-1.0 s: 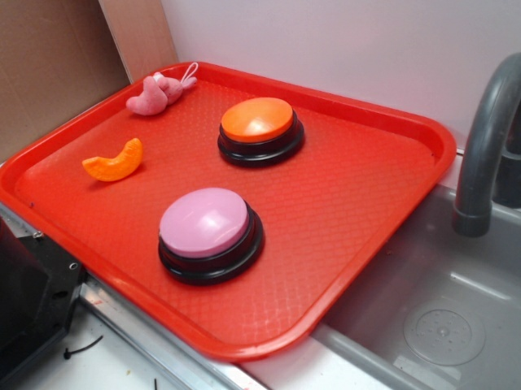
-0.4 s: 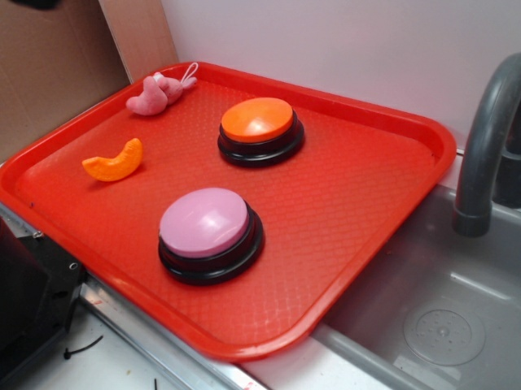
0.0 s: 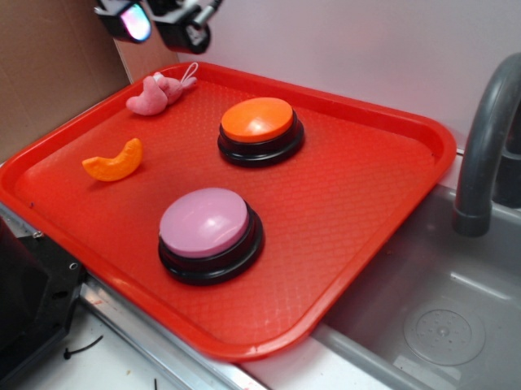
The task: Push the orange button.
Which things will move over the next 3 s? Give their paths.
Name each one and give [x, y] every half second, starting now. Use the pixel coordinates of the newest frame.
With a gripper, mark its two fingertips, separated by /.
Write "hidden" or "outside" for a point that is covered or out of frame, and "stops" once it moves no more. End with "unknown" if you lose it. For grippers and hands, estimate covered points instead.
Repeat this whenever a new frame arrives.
robot's right gripper: [154, 67]/[200, 74] [207, 111]/[251, 121] [250, 126]/[291, 140] [232, 128]/[272, 148] [217, 118]/[259, 138] [201, 96]/[244, 116] [194, 82]/[238, 102]

